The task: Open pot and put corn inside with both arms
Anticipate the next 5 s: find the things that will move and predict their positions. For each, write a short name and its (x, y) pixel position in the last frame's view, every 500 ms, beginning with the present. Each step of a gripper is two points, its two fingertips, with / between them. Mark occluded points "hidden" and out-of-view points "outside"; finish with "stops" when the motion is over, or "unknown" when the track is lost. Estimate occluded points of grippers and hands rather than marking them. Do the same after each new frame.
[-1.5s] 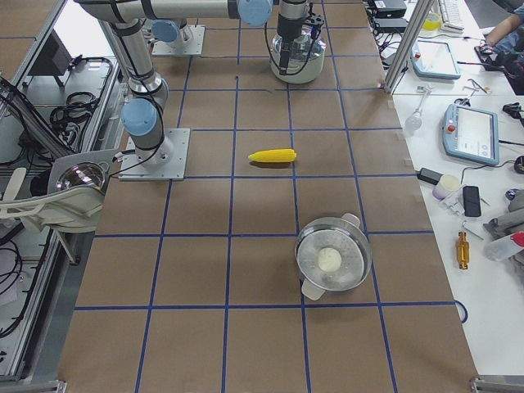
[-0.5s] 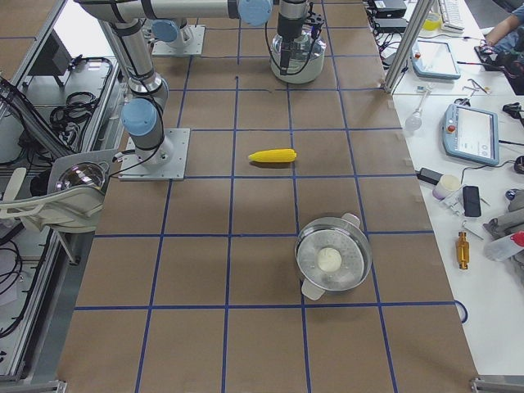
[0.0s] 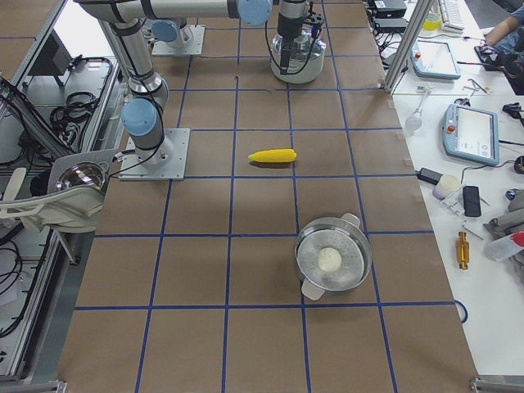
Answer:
glass pot lid: (299, 42) (299, 42) (299, 42) (299, 42) (299, 42) (299, 42) (299, 42) (299, 41) (300, 40) (298, 34) (296, 26)
robot's left gripper: outside outside outside outside/(301, 10) (301, 18)/(304, 30) (300, 27)/(302, 38) (300, 31)/(302, 39) (301, 33)/(302, 40) (302, 33)/(303, 39) (305, 13)/(306, 18) outside/(306, 1)
robot's right gripper: (286, 59)/(283, 74) (286, 59)/(283, 74) (286, 59)/(283, 75) (286, 59)/(283, 75) (286, 59)/(283, 74) (286, 59)/(283, 75) (286, 60)/(283, 75) (286, 62)/(283, 78) (285, 64)/(282, 79) (286, 64)/(283, 79) (288, 74)/(286, 90)

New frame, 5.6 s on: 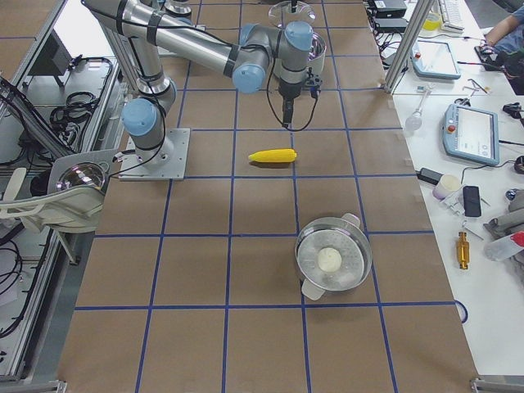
yellow corn cob: (273, 156) (273, 156) (273, 156) (273, 156) (286, 128) (304, 88) (307, 61) (307, 41) (305, 47) (303, 53) (298, 56)
glass pot lid: (292, 15) (287, 20) (283, 24) stops
robot's left gripper: (294, 7)/(295, 12) (288, 13)/(288, 18) (287, 16)/(287, 21) (288, 11)/(289, 21) outside outside outside outside outside outside outside
robot's right gripper: (285, 108)/(285, 126) (275, 133)/(276, 150) (272, 144)/(274, 161) (274, 151)/(275, 163) (290, 143)/(291, 151) (308, 91)/(307, 97) (314, 52)/(313, 57) (309, 41)/(309, 46) (307, 40)/(308, 45) (304, 34)/(306, 45) (310, 31)/(312, 45)

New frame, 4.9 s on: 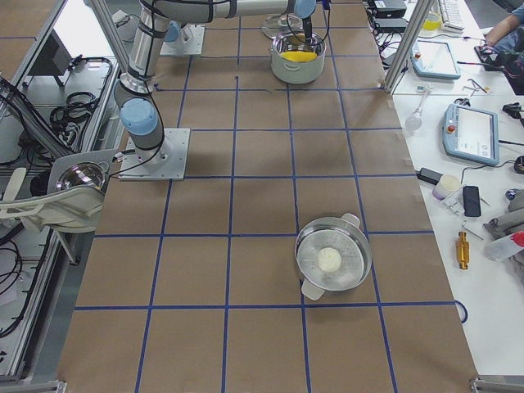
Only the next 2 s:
robot's right gripper: (308, 31)/(310, 44) (319, 47)/(319, 62) (298, 63)/(297, 80) (287, 59)/(285, 76) (283, 57)/(284, 74)

